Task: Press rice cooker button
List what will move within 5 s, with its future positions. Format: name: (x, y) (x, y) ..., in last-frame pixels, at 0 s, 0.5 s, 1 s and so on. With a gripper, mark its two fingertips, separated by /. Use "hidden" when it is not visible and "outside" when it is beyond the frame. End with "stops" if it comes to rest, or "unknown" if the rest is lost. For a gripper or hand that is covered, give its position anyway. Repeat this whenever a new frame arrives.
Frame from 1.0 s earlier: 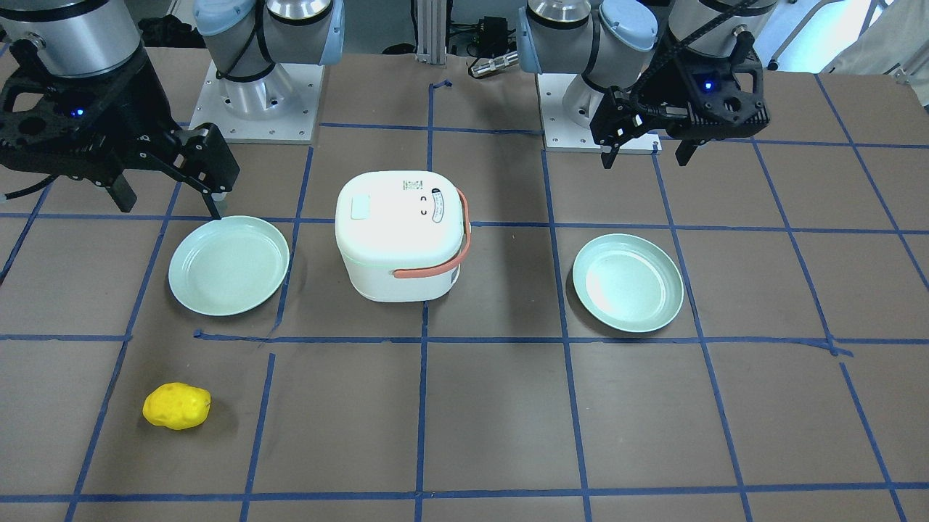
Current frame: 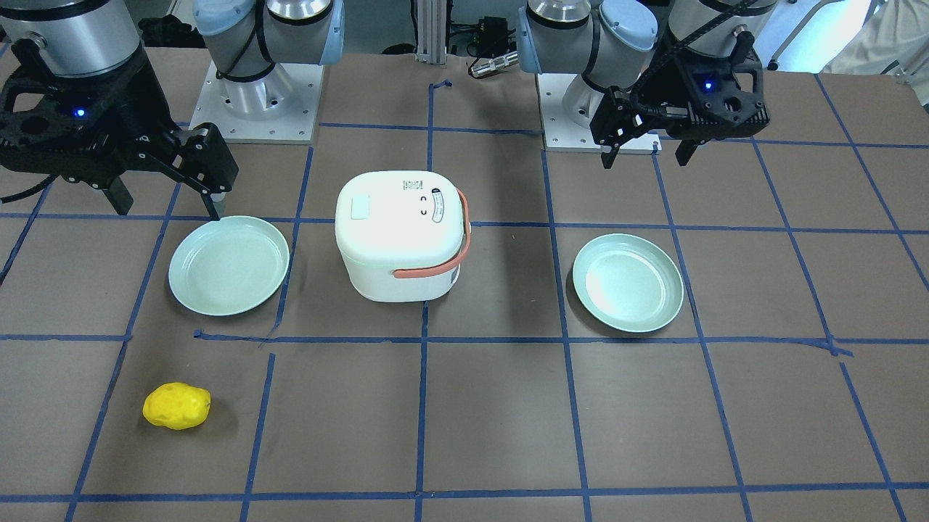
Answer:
robot's right gripper: (215, 215)/(129, 208) (214, 215)/(128, 208) (215, 215)/(130, 208) (216, 214)/(135, 208) (231, 214)/(211, 213) (310, 206)/(310, 206) (345, 200)/(345, 200) (352, 199)/(352, 199) (361, 205)/(361, 205) (360, 207)/(357, 207) (339, 212)/(279, 208)

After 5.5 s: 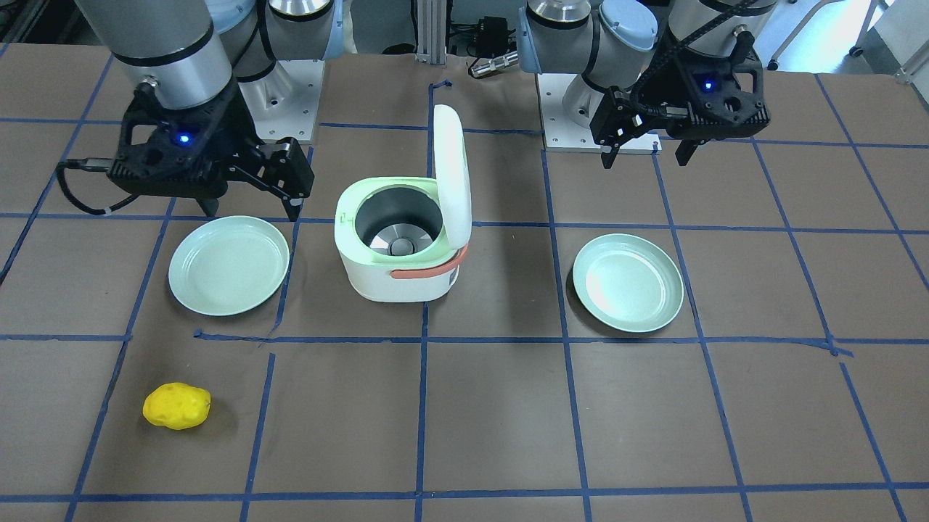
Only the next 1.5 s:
robot's right gripper: (260, 218)/(181, 215) (219, 217)/(136, 213) (216, 215)/(132, 211) (215, 212)/(128, 214)

